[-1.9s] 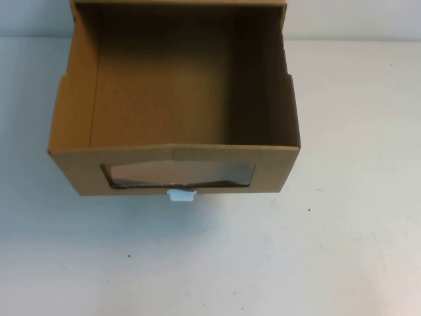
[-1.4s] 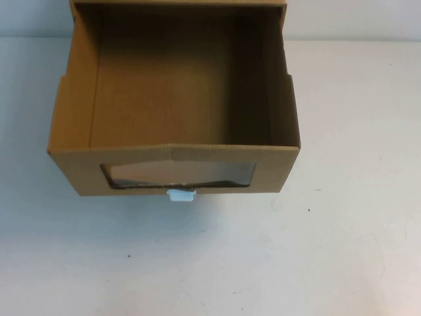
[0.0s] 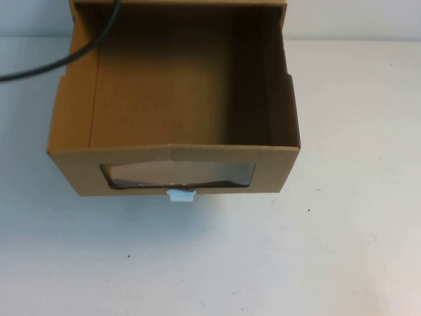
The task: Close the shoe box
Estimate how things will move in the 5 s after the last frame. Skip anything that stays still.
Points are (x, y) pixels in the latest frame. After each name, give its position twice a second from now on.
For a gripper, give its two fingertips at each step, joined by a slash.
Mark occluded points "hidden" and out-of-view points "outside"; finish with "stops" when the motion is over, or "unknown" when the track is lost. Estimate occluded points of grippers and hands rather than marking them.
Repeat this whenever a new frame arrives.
brown cardboard shoe box drawer with window: (175, 101) (175, 101) (175, 101) (175, 101) (175, 101) (175, 101) (175, 101) (175, 89) (176, 73) (176, 63) (176, 58)
right gripper: outside outside outside (420, 277)/(420, 282) (380, 229)/(381, 241) (262, 180)/(260, 212) (185, 165)/(176, 201) (187, 135)/(179, 163) (193, 99)/(184, 121) (181, 80)/(167, 99) (178, 65)/(162, 83)

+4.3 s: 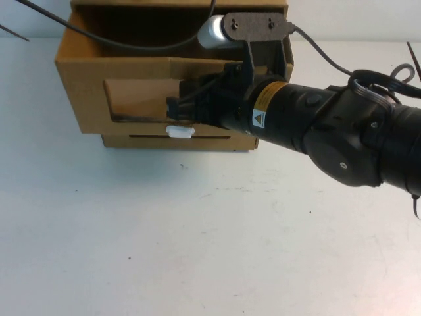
brown cardboard shoe box drawer with window: (176, 65) (176, 59) (176, 57) (180, 54) (181, 47) (182, 44) (179, 39) stops
right gripper: (181, 87)/(168, 107) (180, 70)/(164, 87) (175, 58)/(159, 76) (178, 37)/(162, 57) (174, 23)/(160, 41) (183, 21)/(168, 39) (172, 3)/(160, 18) (304, 51)/(312, 87) outside outside outside

